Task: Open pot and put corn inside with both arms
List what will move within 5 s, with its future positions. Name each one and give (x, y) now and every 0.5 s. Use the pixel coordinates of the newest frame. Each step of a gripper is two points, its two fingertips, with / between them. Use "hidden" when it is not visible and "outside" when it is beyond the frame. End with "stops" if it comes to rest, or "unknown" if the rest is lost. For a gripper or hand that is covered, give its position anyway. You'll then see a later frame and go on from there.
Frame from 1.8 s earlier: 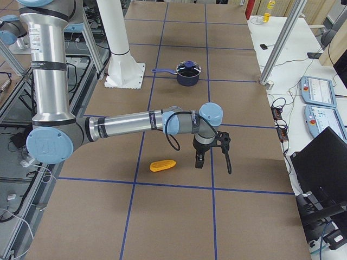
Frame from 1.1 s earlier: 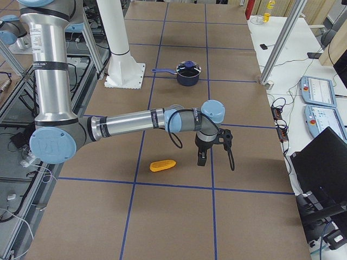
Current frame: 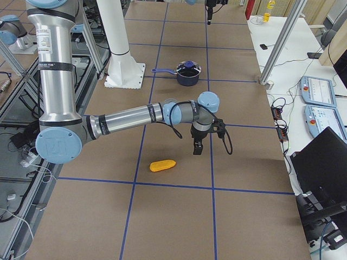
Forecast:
yellow corn cob: (163, 165) (163, 165) (163, 165) (163, 165) (163, 165) (163, 165) (164, 165) (172, 153) (178, 144) (182, 137) (185, 132)
robot's left gripper: (208, 18)/(208, 23) (208, 32)/(209, 38) (202, 41)/(203, 48) (198, 48)/(199, 55) (198, 48)/(198, 55) (198, 48)/(198, 55) (198, 48)/(198, 55) (192, 52)/(192, 60) (190, 58)/(189, 66) (189, 61)/(188, 68) (189, 62)/(188, 68)
robot's right gripper: (194, 137)/(196, 153) (183, 148)/(186, 163) (174, 152)/(177, 168) (168, 153)/(172, 167) (162, 156)/(166, 170) (158, 161)/(162, 171) (160, 162)/(162, 168) (167, 151)/(170, 157) (175, 141)/(177, 147) (177, 136)/(180, 142) (180, 133)/(182, 139)

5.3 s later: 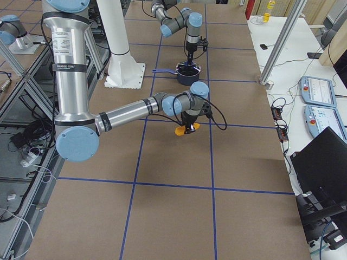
yellow corn cob: (187, 128) (189, 123) (191, 118) (193, 113) (192, 100) (191, 85) (189, 71) (189, 66) (189, 68) (188, 71) (188, 73)
glass lid with blue knob: (188, 67) (188, 67) (188, 67) (188, 67) (194, 58) (201, 49) (207, 40) (207, 33) (204, 31) (200, 31) (198, 32)
robot's left gripper: (189, 62)/(188, 68) (189, 61)/(188, 66) (189, 61)/(188, 66) (189, 60)/(188, 65) (194, 54)/(193, 59) (202, 42)/(200, 46) (207, 33)/(206, 37) (209, 27)/(206, 30) (205, 24)/(202, 27) (201, 24)/(199, 27) (199, 26)/(197, 29)
robot's right gripper: (183, 127)/(185, 133) (188, 114)/(190, 120) (189, 112)/(191, 118) (189, 112)/(191, 117) (189, 102)/(191, 108) (185, 77)/(186, 82) (186, 67)/(187, 72) (186, 63)/(188, 67) (188, 56)/(191, 66) (196, 58)/(199, 69) (199, 69)/(203, 80)

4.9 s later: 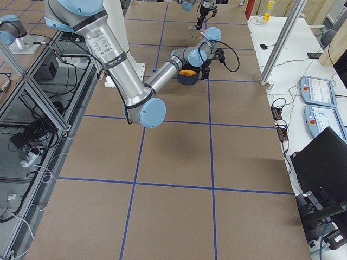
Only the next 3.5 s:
glass lid with blue knob: (197, 31) (199, 34) (198, 36) (198, 38) stops
robot's left gripper: (199, 25)/(197, 28) (200, 28)/(198, 31) (200, 30)/(198, 33) (199, 31)/(197, 35) (201, 29)/(197, 33) (209, 15)/(205, 20) (208, 3)/(205, 7) outside/(203, 3)
robot's right gripper: (199, 66)/(202, 78) (200, 72)/(203, 84) (199, 74)/(203, 85) (199, 75)/(203, 87) (200, 77)/(204, 88) (207, 84)/(212, 96) (219, 94)/(224, 105) (224, 122)/(228, 136)

